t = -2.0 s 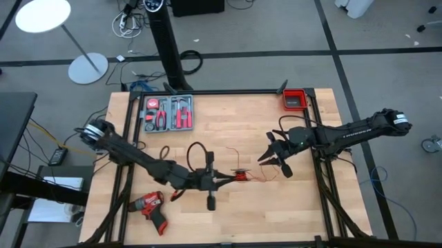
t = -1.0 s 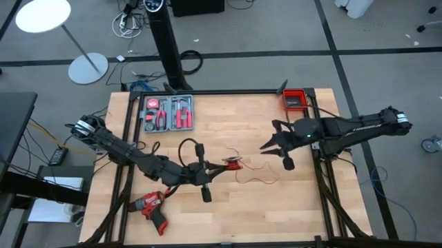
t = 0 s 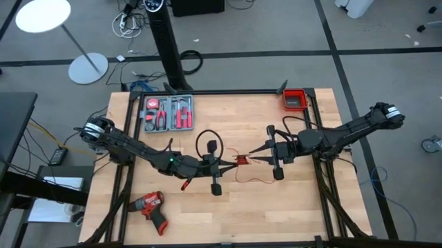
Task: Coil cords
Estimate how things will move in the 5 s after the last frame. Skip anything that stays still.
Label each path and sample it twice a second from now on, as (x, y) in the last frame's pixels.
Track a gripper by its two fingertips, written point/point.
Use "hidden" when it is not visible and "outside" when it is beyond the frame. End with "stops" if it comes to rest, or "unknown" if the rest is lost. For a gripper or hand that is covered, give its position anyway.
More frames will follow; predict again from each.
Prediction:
spool of red wire: (242, 160) (241, 163) (242, 158) (251, 159) (256, 149) (256, 150) (257, 149) (258, 147) (254, 146) (253, 148) (255, 153)
robot's left gripper: (238, 165)/(238, 165) (239, 167)/(239, 167) (236, 156)/(237, 160) (238, 156)/(241, 164) (249, 155)/(252, 162) (257, 147)/(260, 154) (259, 148)/(261, 155) (261, 147)/(263, 154) (261, 149)/(263, 156) (261, 148)/(261, 149) (252, 151)/(252, 151)
robot's right gripper: (250, 157)/(249, 153) (244, 161)/(243, 158) (246, 156)/(245, 156) (255, 155)/(255, 155) (261, 146)/(261, 146) (261, 146)/(261, 146) (263, 144)/(263, 144) (261, 144)/(261, 144) (261, 141)/(261, 141) (261, 142)/(261, 142) (261, 152)/(261, 151)

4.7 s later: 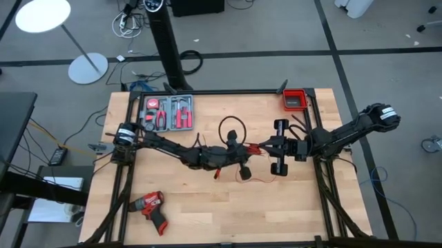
spool of red wire: (253, 149) (255, 155) (257, 160) (255, 156) (251, 148) (250, 145) stops
robot's left gripper: (259, 148)/(259, 148) (246, 154)/(246, 154) (237, 154)/(237, 154) (243, 156)/(243, 156) (251, 155)/(251, 155) (254, 153)/(254, 153) (254, 150)/(256, 155) (254, 160)/(256, 165) (259, 161)/(261, 166) (260, 157)/(263, 162) (261, 157)/(262, 158)
robot's right gripper: (261, 146)/(261, 146) (264, 154)/(264, 154) (261, 157)/(261, 157) (259, 153)/(259, 153) (254, 145)/(254, 145) (251, 140)/(251, 140) (252, 139)/(252, 139) (257, 135)/(257, 135) (259, 139)/(259, 139) stops

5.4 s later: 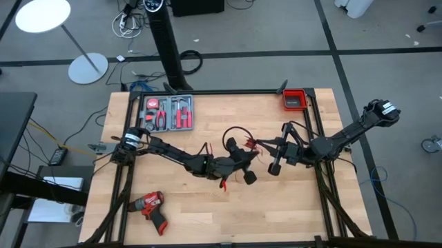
spool of red wire: (251, 143) (254, 149) (254, 151) (252, 148) (251, 141) (251, 138) (253, 137) (257, 138) stops
robot's left gripper: (259, 153)/(259, 153) (244, 148)/(244, 148) (231, 141)/(231, 141) (237, 143)/(237, 143) (248, 146)/(250, 149) (254, 152)/(255, 155) (258, 160)/(260, 163) (250, 157)/(252, 160) (244, 154)/(246, 157) (249, 172)/(250, 175) (242, 168)/(244, 171)
robot's right gripper: (257, 141)/(257, 141) (262, 145)/(262, 145) (261, 150)/(261, 150) (257, 146)/(257, 146) (255, 138)/(255, 138) (256, 135)/(256, 135) (260, 135)/(260, 135) (262, 136)/(262, 136) stops

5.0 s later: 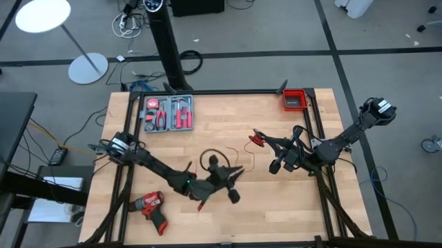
spool of red wire: (258, 139) (257, 141) (256, 142) (256, 142) (255, 142) (254, 142) (254, 142) (254, 141) (253, 141) (253, 137) (251, 132)
robot's left gripper: (242, 168)/(244, 171) (248, 158)/(252, 165) (248, 155)/(252, 163) (249, 151)/(253, 159) (250, 151)/(253, 156) (251, 153)/(251, 153) (261, 157)/(261, 157) (264, 152)/(264, 152) (253, 143)/(253, 143) (259, 145)/(259, 145) (265, 143)/(265, 143)
robot's right gripper: (264, 138)/(264, 138) (264, 139)/(264, 139) (263, 140)/(263, 140) (262, 140)/(262, 140) (262, 140)/(262, 140) (262, 141)/(262, 141) (260, 139)/(260, 139) (258, 139)/(258, 139) (259, 139)/(259, 139) (259, 131)/(259, 131) (257, 131)/(257, 131)

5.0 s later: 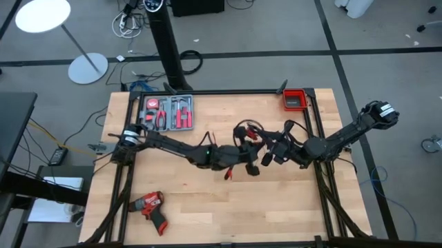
spool of red wire: (251, 132) (256, 127) (263, 121) (263, 122) (263, 121) (262, 120) (261, 118) (258, 112) (259, 112) (261, 118) (262, 126)
robot's left gripper: (265, 143)/(265, 143) (260, 137)/(261, 139) (257, 146)/(259, 151) (262, 144)/(264, 149) (266, 136)/(268, 141) (266, 137)/(267, 140) (267, 136)/(267, 136) (266, 146)/(266, 146) (261, 144)/(261, 144) (253, 126)/(253, 126) (256, 118)/(256, 118)
robot's right gripper: (257, 131)/(257, 131) (262, 125)/(262, 125) (269, 119)/(269, 119) (269, 119)/(269, 119) (271, 116)/(271, 116) (271, 116)/(271, 116) (266, 118)/(266, 118) (262, 111)/(262, 111) (265, 108)/(265, 108) (269, 118)/(269, 118) (269, 124)/(269, 124)

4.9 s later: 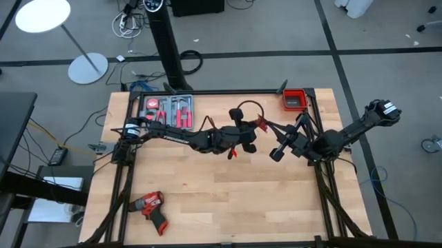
spool of red wire: (262, 123) (264, 134) (264, 131) (264, 129) (261, 125) (258, 120) stops
robot's left gripper: (258, 121)/(258, 121) (252, 121)/(252, 121) (254, 120)/(254, 120) (253, 121)/(253, 121) (260, 131)/(260, 131) (260, 133)/(260, 133) (260, 132)/(261, 133) (259, 132)/(260, 136) (256, 134)/(257, 138) (257, 139)/(258, 144) (255, 135)/(256, 139)
robot's right gripper: (269, 122)/(269, 122) (271, 132)/(271, 132) (267, 137)/(267, 137) (269, 131)/(269, 131) (266, 120)/(266, 120) (262, 119)/(262, 119) stops

